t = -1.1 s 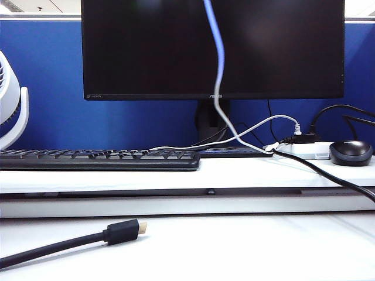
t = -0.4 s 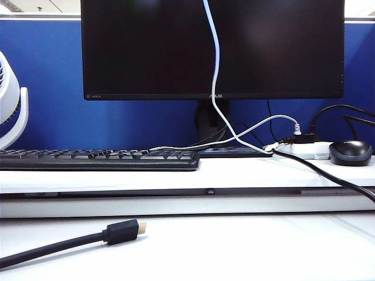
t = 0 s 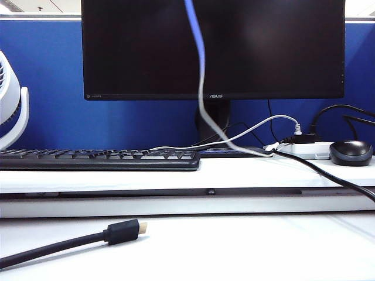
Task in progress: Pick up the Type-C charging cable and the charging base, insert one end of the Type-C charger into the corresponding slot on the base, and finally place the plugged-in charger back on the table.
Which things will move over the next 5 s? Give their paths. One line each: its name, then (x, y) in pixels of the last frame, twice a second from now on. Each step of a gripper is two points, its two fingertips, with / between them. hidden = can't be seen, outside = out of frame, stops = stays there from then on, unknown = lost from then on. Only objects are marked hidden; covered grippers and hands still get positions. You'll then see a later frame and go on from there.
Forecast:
white charging base: hidden (254, 142) (255, 157) stops
white Type-C cable: (202, 82) (178, 115) (177, 117) stops
robot's right gripper: outside (250, 152)/(261, 151) outside outside (362, 54)/(365, 54) outside outside stops

